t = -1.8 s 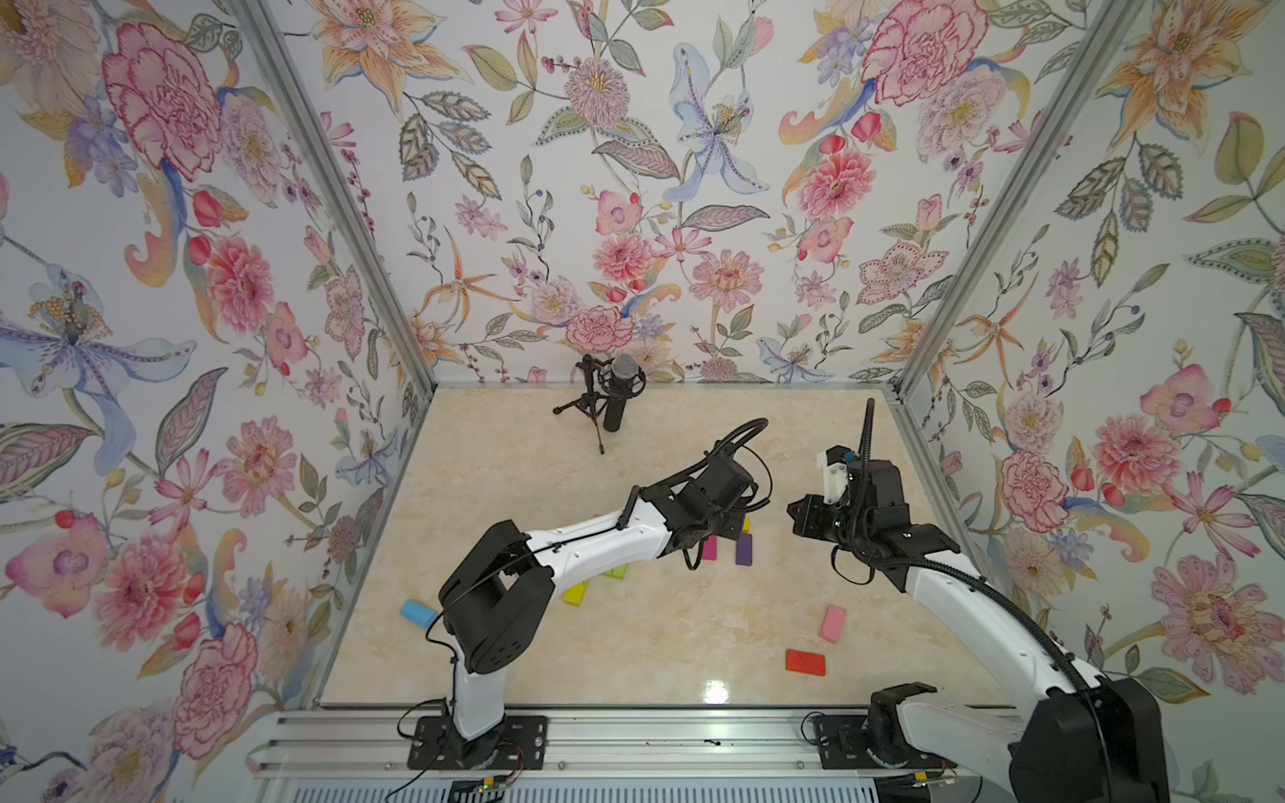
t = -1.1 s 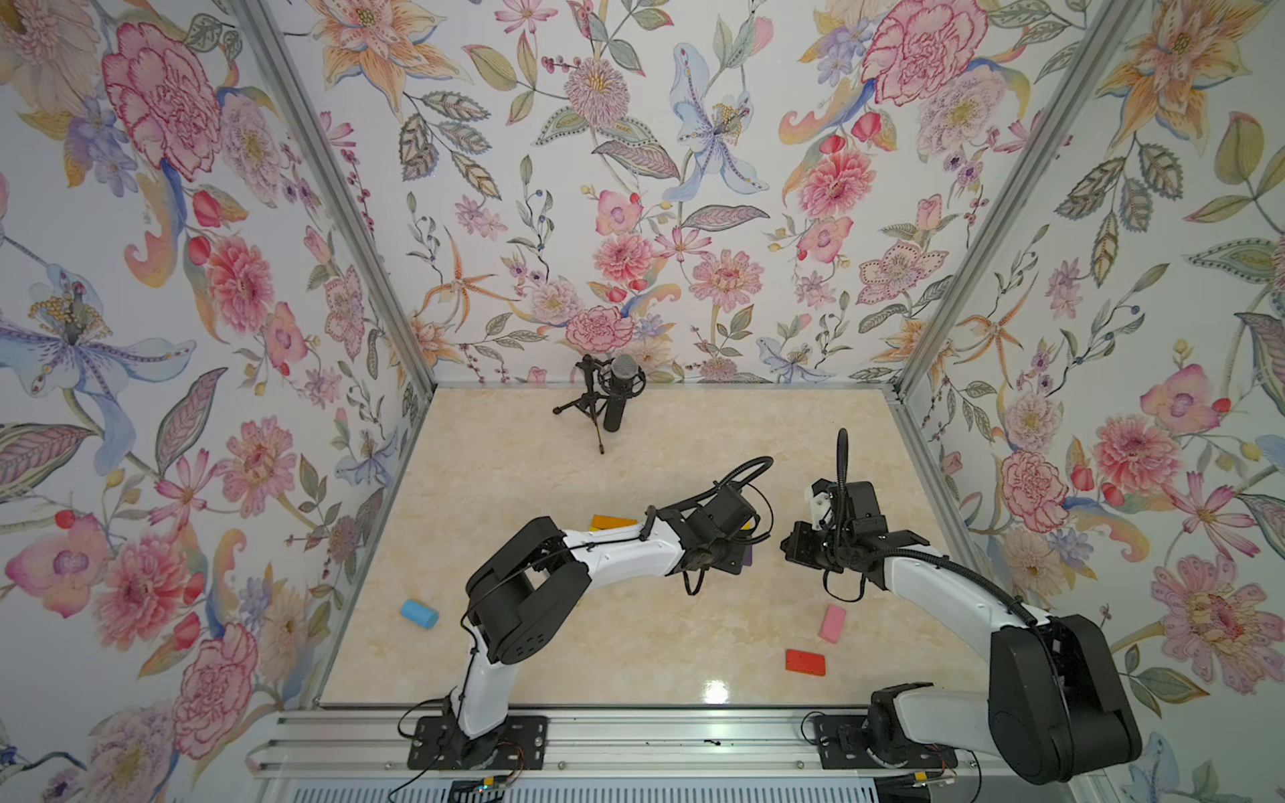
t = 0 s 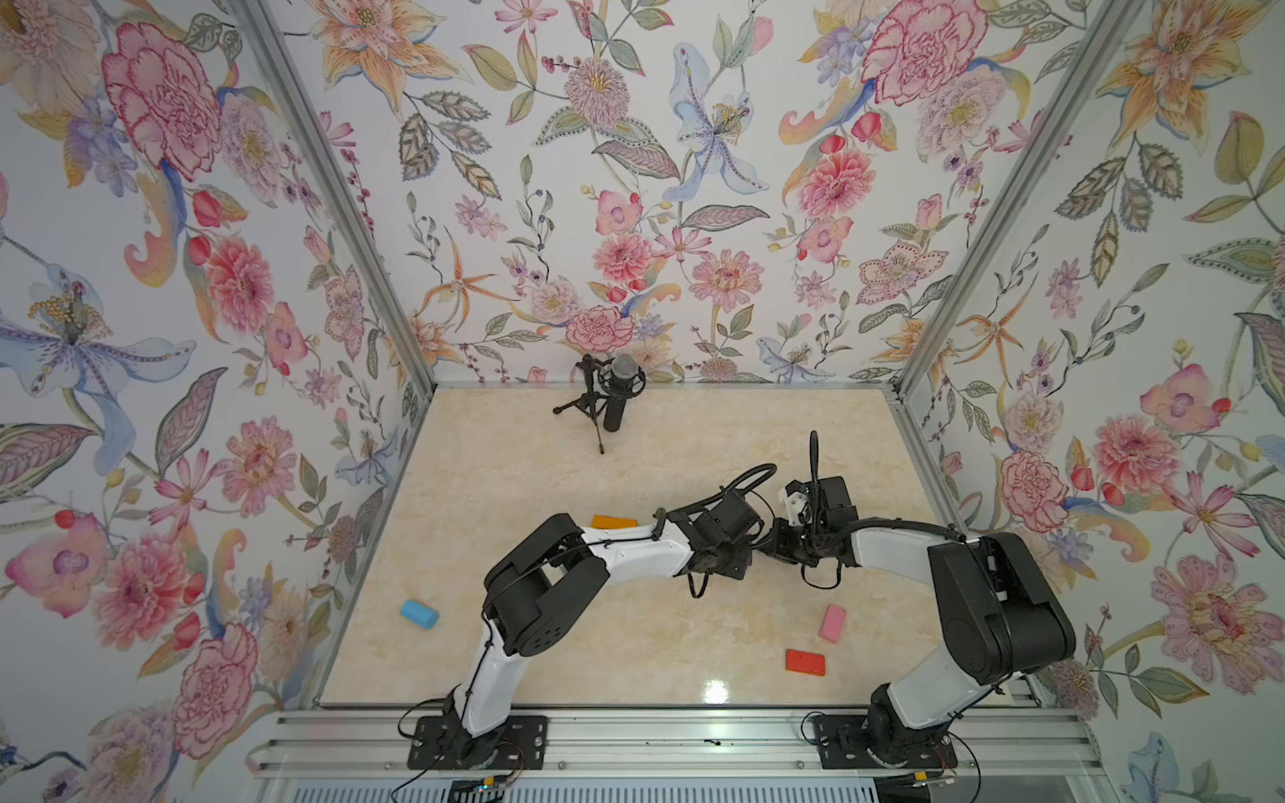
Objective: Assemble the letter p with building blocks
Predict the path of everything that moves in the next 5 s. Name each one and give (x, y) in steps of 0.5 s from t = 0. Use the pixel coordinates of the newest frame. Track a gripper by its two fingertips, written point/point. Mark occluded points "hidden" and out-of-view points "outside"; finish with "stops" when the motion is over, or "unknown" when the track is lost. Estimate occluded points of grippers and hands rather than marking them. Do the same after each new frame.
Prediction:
robot's left gripper: (734, 557)/(734, 558) (734, 559)/(734, 559) (730, 566)/(731, 566) (731, 566)/(731, 567) (731, 568)/(732, 568) (730, 566)/(731, 566) (727, 562)/(727, 562) (730, 561)/(730, 561) (727, 557)/(728, 557) (693, 524)/(694, 524) (668, 522)/(669, 522)
robot's right gripper: (758, 546)/(759, 546) (755, 545)/(756, 545) (751, 541)/(752, 541) (758, 552)/(759, 552) (760, 559)/(761, 559) (757, 560)/(758, 560) (756, 560)/(757, 561) (753, 560)/(754, 561) (755, 560)/(756, 561) (750, 558)/(751, 558) (744, 572)/(746, 572)

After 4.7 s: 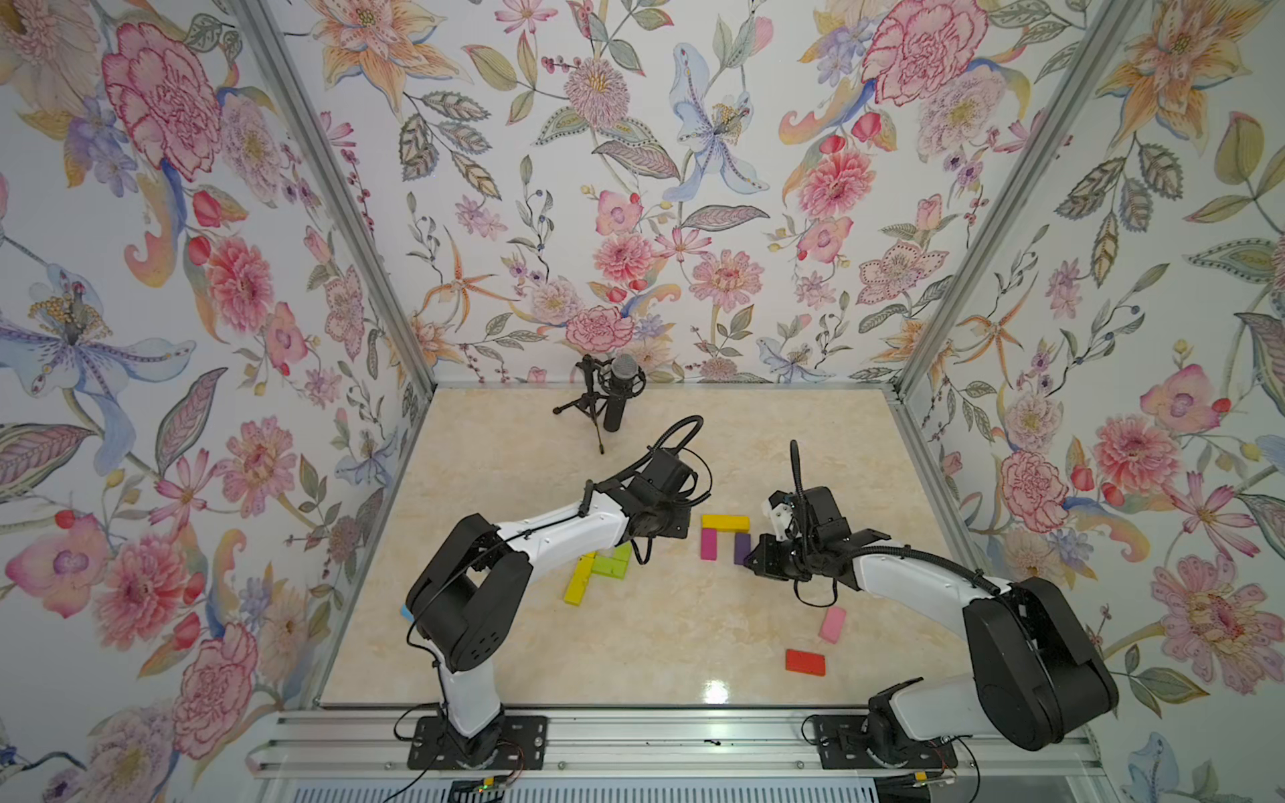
light pink block: (833, 622) (833, 622) (833, 622) (833, 622) (833, 622) (831, 625) (830, 625) (831, 624) hidden (812, 614) (805, 608)
robot's left gripper: (676, 518)/(677, 518) (665, 525)/(666, 525) (665, 522)/(665, 522) (664, 522)/(664, 522) (668, 518)/(668, 519) (749, 571)/(749, 571) (774, 577)/(775, 577) (774, 586)/(774, 587) (735, 531)/(735, 531) (690, 517)/(691, 518) (687, 520)/(688, 521)
robot's right gripper: (745, 563)/(746, 563) (744, 574)/(745, 574) (745, 568)/(746, 569) (744, 567)/(745, 567) (756, 559)/(757, 559) (813, 587)/(814, 588) (847, 624)/(848, 625) (854, 634)/(858, 637) (845, 628)/(854, 633) (819, 605)/(829, 611) (797, 583)/(820, 594)

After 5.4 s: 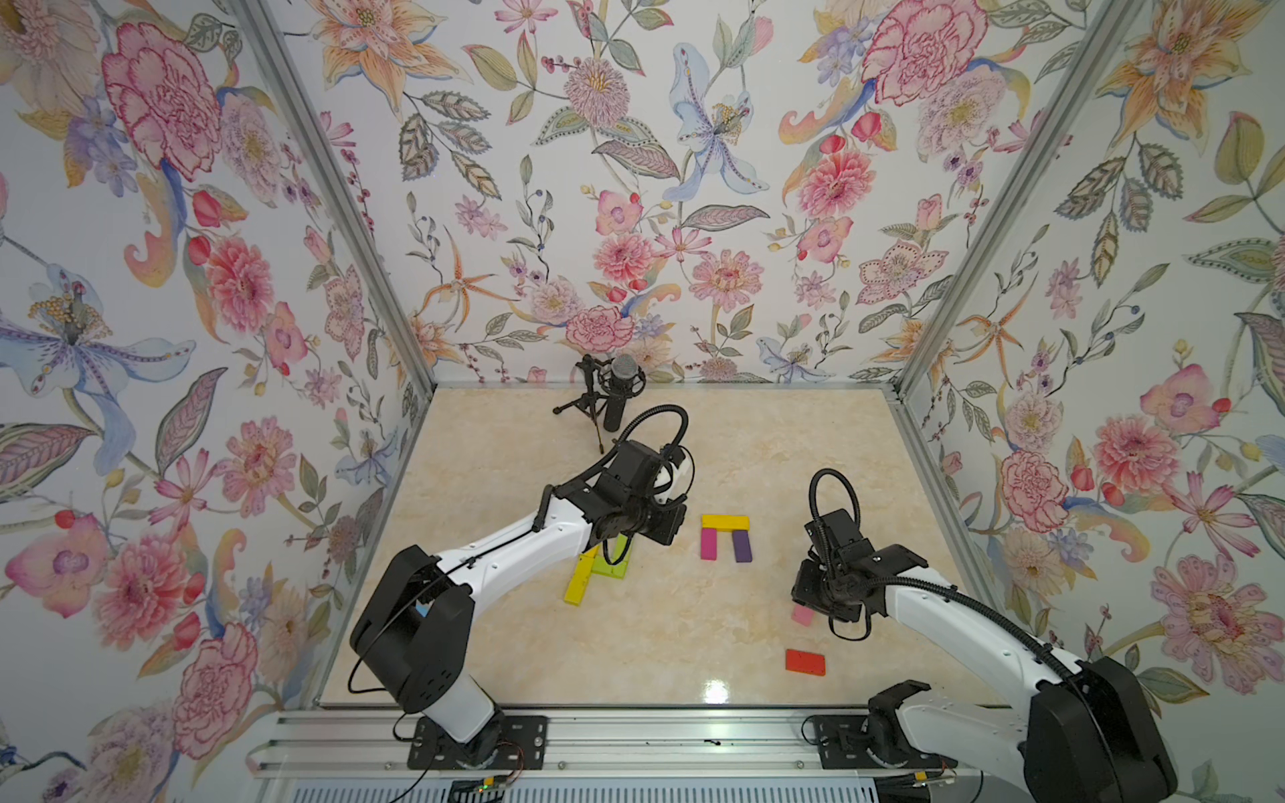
light pink block: (805, 608) (803, 606) (795, 594) (775, 580) (773, 578) (773, 578) (772, 579) (770, 581) (763, 585) (757, 588) (753, 589)
robot's left gripper: (681, 520)/(682, 520) (674, 517)/(675, 517) (665, 516)/(665, 517) (665, 520)/(665, 520) (717, 560)/(721, 563) (768, 591)/(768, 591) (767, 593)/(767, 593) (758, 598)/(759, 599) (756, 599)/(756, 599) (735, 591)/(735, 591) (721, 592)/(721, 592)
robot's right gripper: (795, 592)/(819, 602) (794, 600)/(813, 609) (790, 587)/(801, 595) (771, 569)/(786, 584) (813, 542)/(828, 557) (799, 539)/(804, 542) (787, 550)/(788, 550) (780, 559)/(781, 560) (781, 571)/(783, 572) (774, 582)/(775, 583) (769, 585)/(771, 585)

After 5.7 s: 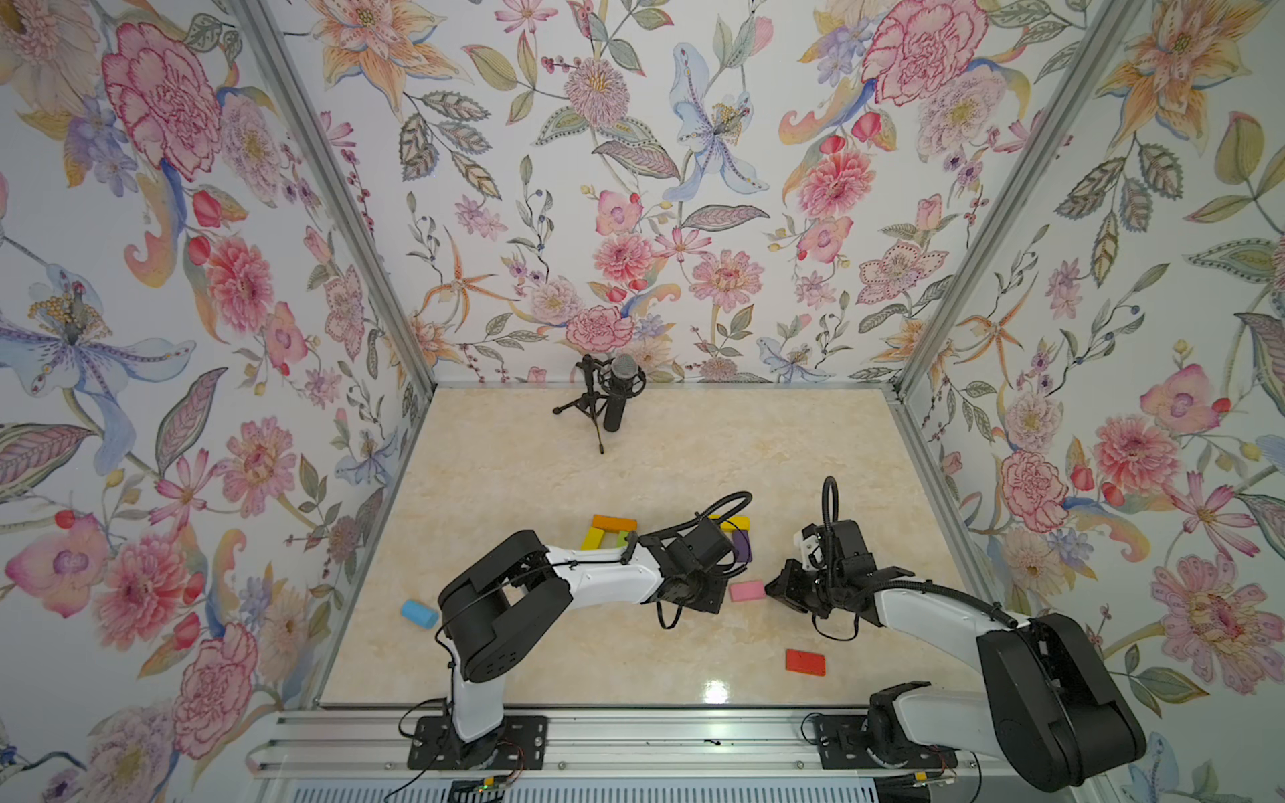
robot's left gripper: (712, 595)/(712, 596) (720, 593)/(720, 593) (719, 597)/(719, 597) (719, 592)/(720, 592) (716, 578)/(716, 578) (716, 577)/(716, 577) (717, 576)/(718, 576) (718, 576)/(719, 576) (707, 564)/(710, 564) (734, 583)/(743, 587) (732, 622)/(741, 629)
robot's right gripper: (766, 591)/(768, 591) (760, 590)/(762, 591) (756, 589)/(758, 589) (755, 579)/(756, 580) (753, 577)/(754, 577) (752, 572)/(753, 573) (754, 572)/(755, 572) (755, 571)/(756, 571) (766, 572)/(767, 573) (790, 592)/(801, 596) (795, 638)/(818, 647)

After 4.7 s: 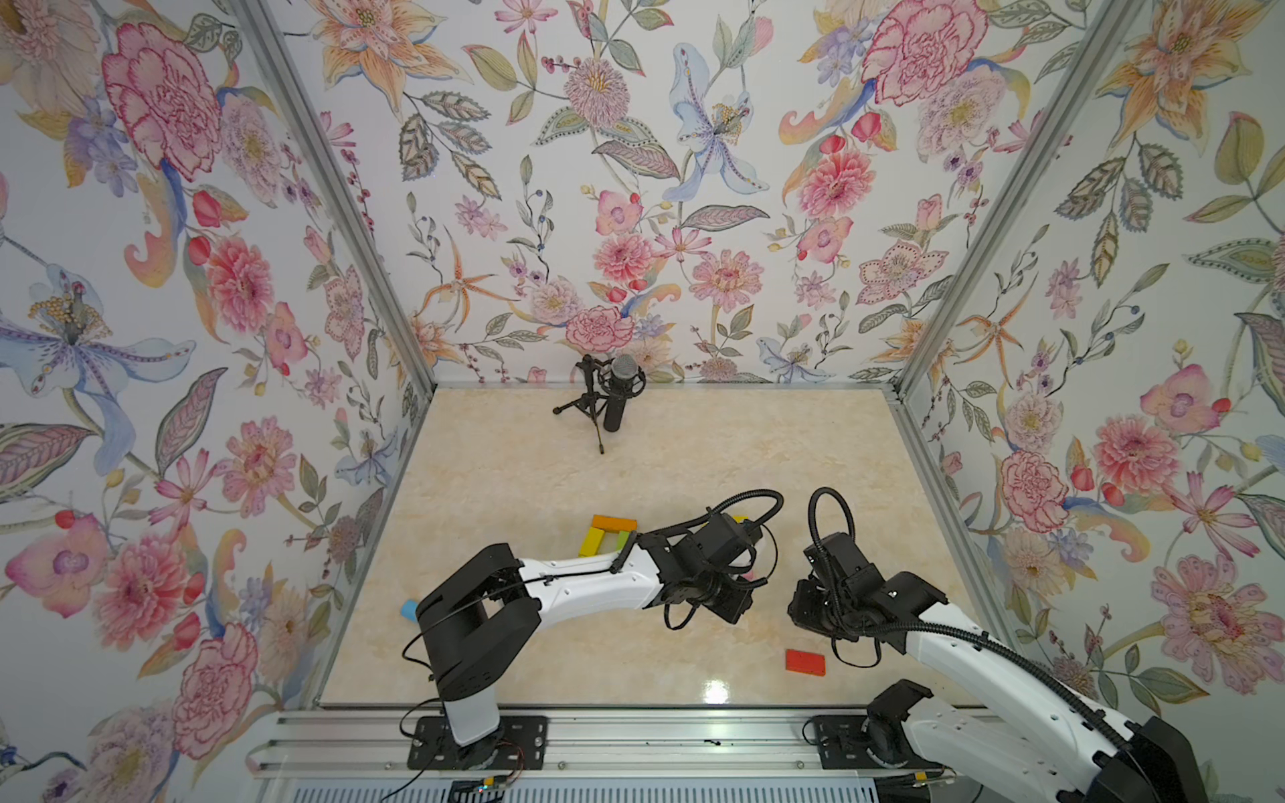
red block: (805, 660) hidden hidden hidden (747, 653) (494, 636) stops
robot's left gripper: (743, 600)/(750, 604) (734, 624)/(743, 632) (685, 585)/(696, 589) (677, 566)/(688, 570) (671, 562)/(682, 566) (651, 550)/(663, 553) (622, 529)/(638, 530) (560, 509)/(577, 502) (523, 520)/(538, 510) (517, 531)/(527, 521) (513, 546)/(522, 536)
robot's right gripper: (790, 611)/(805, 616) (796, 656)/(829, 667) (799, 654)/(840, 671) (787, 656)/(827, 668) (789, 643)/(801, 647) (773, 631)/(797, 635) (749, 581)/(784, 584) (670, 563)/(697, 558) (602, 557)/(625, 548) (570, 572)/(587, 564) (548, 591)/(564, 582)

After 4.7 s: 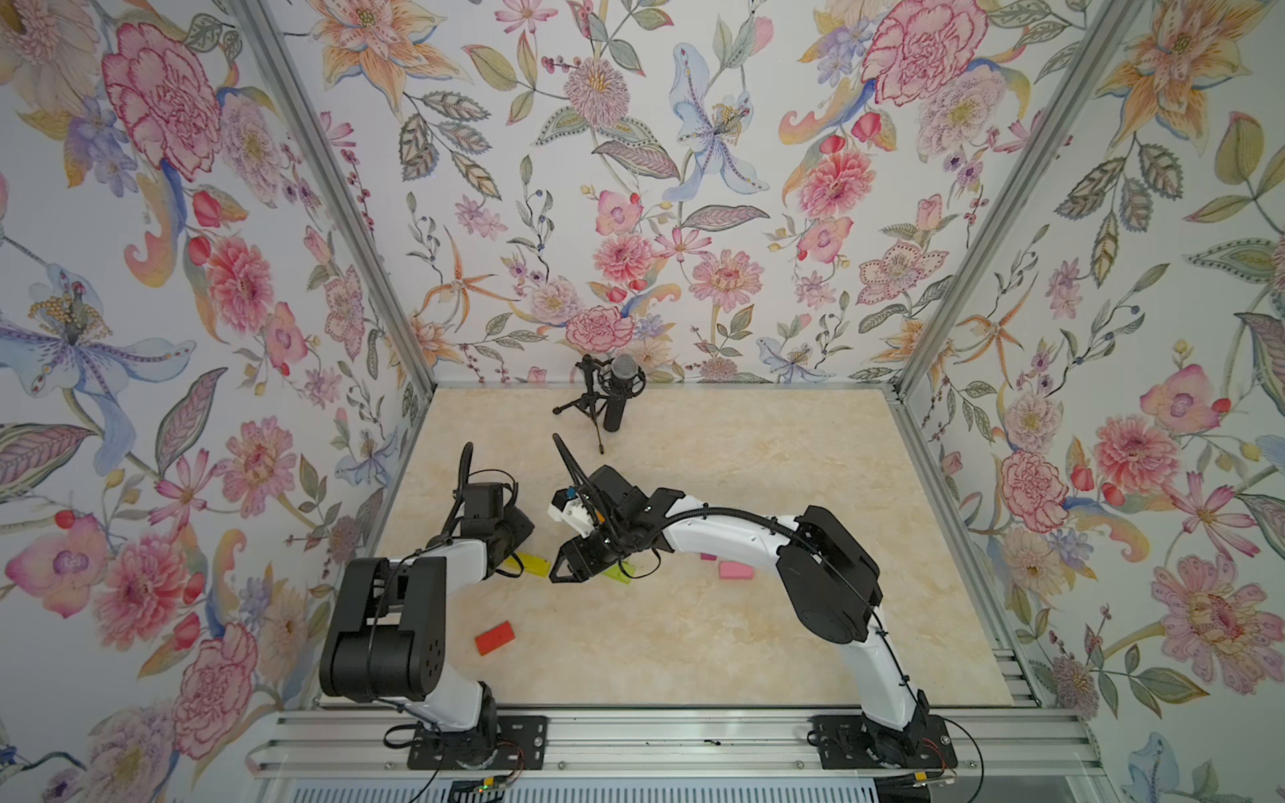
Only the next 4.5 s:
long lemon-yellow block: (528, 564) (528, 575) (528, 582) (528, 588) (528, 593) (534, 593) (539, 597) (551, 598) (573, 592) (584, 588)
robot's left gripper: (513, 532)/(523, 521) (514, 559)/(522, 549) (517, 563)/(527, 554) (502, 566)/(509, 560) (516, 580)/(520, 576) (527, 580)/(530, 578) (536, 581)/(537, 581) (553, 580)/(554, 580) stops
robot's right gripper: (552, 578)/(568, 569) (549, 597)/(564, 588) (550, 617)/(565, 607) (536, 607)/(550, 598) (536, 589)/(551, 582) (548, 588)/(563, 581) (550, 605)/(565, 598) (555, 603)/(567, 598) (571, 584)/(584, 580) (571, 574)/(584, 570)

